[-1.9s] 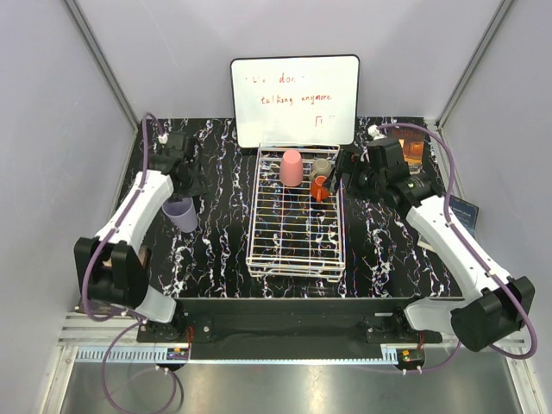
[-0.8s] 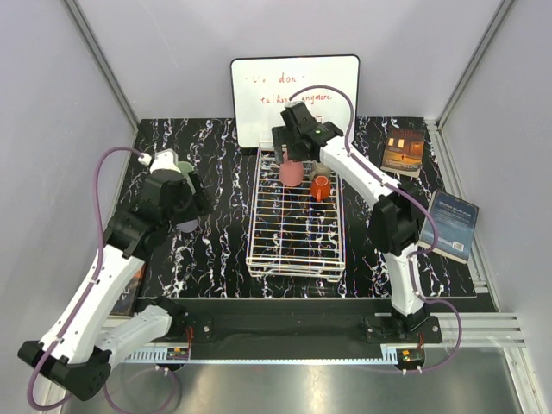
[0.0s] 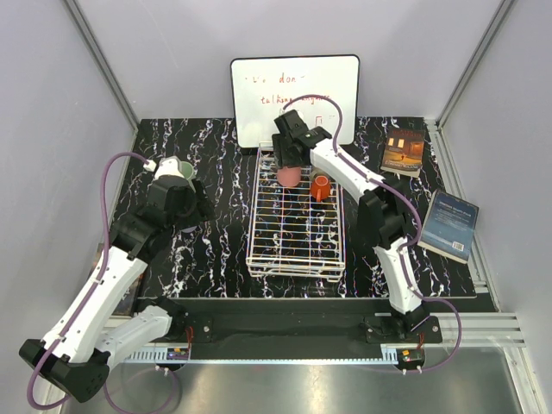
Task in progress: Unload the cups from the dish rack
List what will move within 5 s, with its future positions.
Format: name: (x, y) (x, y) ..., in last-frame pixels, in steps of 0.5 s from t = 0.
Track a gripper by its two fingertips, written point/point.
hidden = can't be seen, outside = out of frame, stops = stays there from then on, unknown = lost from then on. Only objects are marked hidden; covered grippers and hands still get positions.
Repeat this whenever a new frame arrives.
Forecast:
pink cup: (289, 169) (285, 171) (285, 184) (281, 188) (278, 186) (269, 185) hidden (179, 198) (181, 206) (178, 210) (178, 210)
robot's left gripper: (189, 213)/(213, 206) (204, 206)/(226, 198) (250, 187)/(259, 182) (275, 187)/(281, 184) (285, 183)/(285, 182) (279, 181)/(281, 180) (218, 178)/(221, 177) (185, 192)/(189, 192) (190, 206)/(193, 205) (182, 195)/(202, 190) (167, 172)/(190, 163)
robot's right gripper: (281, 165)/(300, 163) (286, 160)/(305, 161) (289, 183)/(297, 189) (284, 181)/(289, 187) (281, 179)/(283, 186) (288, 172)/(303, 178) (318, 170)/(344, 175) (318, 180)/(345, 185) (318, 186)/(345, 190) (318, 188)/(346, 192) (317, 195)/(346, 197)

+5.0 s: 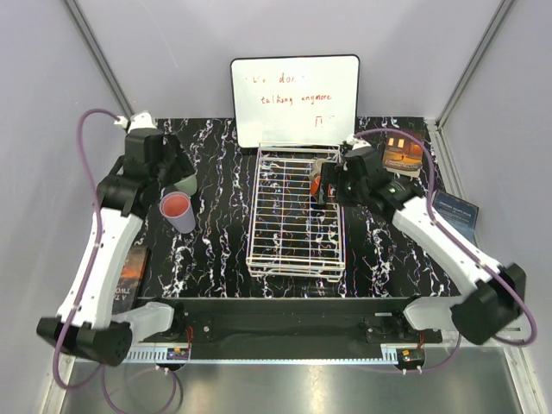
orange mug: (320, 187) (320, 187) (320, 187) (320, 187) (320, 187) (320, 187) (321, 189) (314, 190) (300, 190) (295, 192) (302, 200)
robot's left gripper: (167, 172)/(190, 163) (205, 198)/(227, 192) (205, 204)/(227, 198) (272, 184)/(297, 187) (297, 183)/(319, 190) (316, 178)/(338, 185) (316, 186)/(332, 191) (305, 190)/(323, 195) (294, 177)/(306, 178) (297, 193)/(300, 192) (308, 198)/(310, 199)
robot's right gripper: (317, 195)/(346, 197) (305, 180)/(334, 180) (306, 182)/(333, 181) (332, 150)/(365, 156) (344, 172)/(377, 179) (347, 180)/(378, 186) (349, 190)/(380, 196) (350, 194)/(381, 200) (335, 182)/(362, 189) (311, 179)/(329, 186) (301, 183)/(309, 189)

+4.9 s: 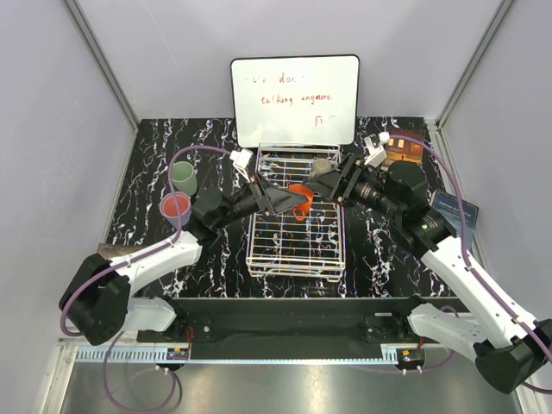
orange mug: (300, 199) (306, 203) (311, 207) (304, 211) (291, 202) (288, 202) (291, 210) (296, 213) (299, 213) (300, 211) (303, 208)
robot's left gripper: (304, 197)/(306, 197) (310, 198)/(313, 199) (309, 201)/(314, 203) (300, 205)/(307, 209) (279, 194)/(287, 196) (289, 198)/(294, 201) (293, 205)/(294, 210) (300, 209)/(301, 213) (301, 206)/(302, 212) (299, 202)/(301, 209) (300, 202)/(303, 208)
robot's right gripper: (303, 183)/(313, 189) (298, 186)/(303, 189) (304, 193)/(305, 193) (304, 198)/(304, 199) (305, 200)/(305, 200) (300, 201)/(305, 202) (297, 199)/(301, 200) (292, 202)/(296, 204) (295, 205)/(295, 205) (296, 203)/(296, 203) (299, 201)/(299, 201)

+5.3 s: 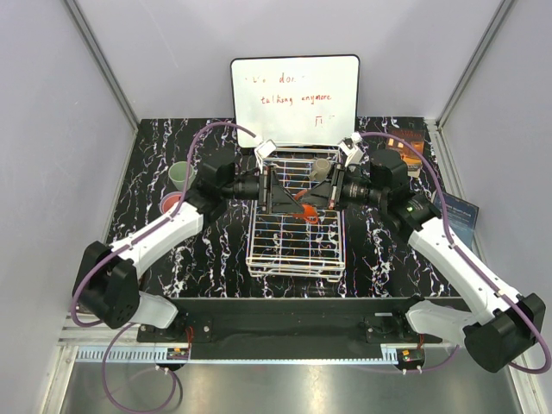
orange mug: (305, 206) (310, 201) (342, 195) (383, 194) (377, 194) (375, 197) stops
robot's left gripper: (299, 203)/(303, 208) (290, 201)/(299, 203) (273, 203)/(289, 200) (256, 198)/(276, 192) (248, 209)/(269, 202) (245, 209)/(267, 202) (247, 211)/(268, 204) (272, 170)/(297, 166) (291, 171)/(314, 179) (308, 156)/(329, 167) (318, 162)/(337, 173)
robot's right gripper: (300, 201)/(300, 201) (306, 196)/(306, 196) (347, 174)/(347, 174) (375, 186)/(375, 186) (369, 185)/(369, 185) (368, 192)/(368, 192) (357, 183)/(377, 191) (356, 146)/(379, 159) (341, 177)/(360, 187) (346, 190)/(365, 199) (347, 197)/(367, 207)

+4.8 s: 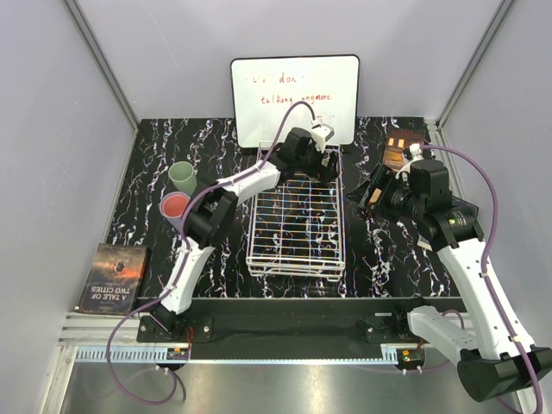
beige mug: (321, 170) hidden (316, 168) (310, 159) (303, 179) (313, 184) (322, 190) (327, 193) (344, 188) (376, 186) (373, 218)
robot's left gripper: (317, 162)/(337, 173) (318, 164)/(332, 172) (309, 169)/(324, 175) (309, 152)/(311, 150) (303, 177)/(299, 174) (315, 181)/(312, 181) (325, 183)/(324, 184) (327, 185)/(325, 186) (320, 186)/(318, 183) (280, 191)/(298, 183) (259, 206)/(283, 202)
robot's right gripper: (347, 196)/(367, 206) (347, 199)/(367, 209) (347, 197)/(367, 207) (341, 177)/(354, 187) (334, 171)/(339, 178) (327, 173)/(327, 182) (320, 176)/(319, 183) (318, 181)/(318, 182) (326, 180)/(327, 181) (381, 187)/(383, 188) (368, 232)/(370, 233)

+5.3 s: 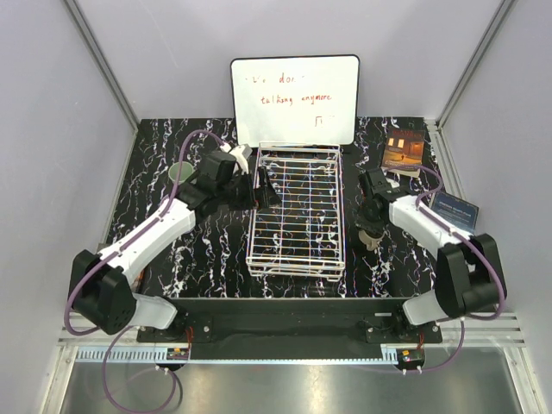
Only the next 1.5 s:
beige mug: (371, 236) (370, 225) stops
robot's left gripper: (257, 204)/(281, 201) (244, 204)/(269, 201) stops
robot's right gripper: (361, 229)/(363, 230) (362, 220)/(364, 221) (360, 220)/(365, 222) (349, 198)/(370, 207)

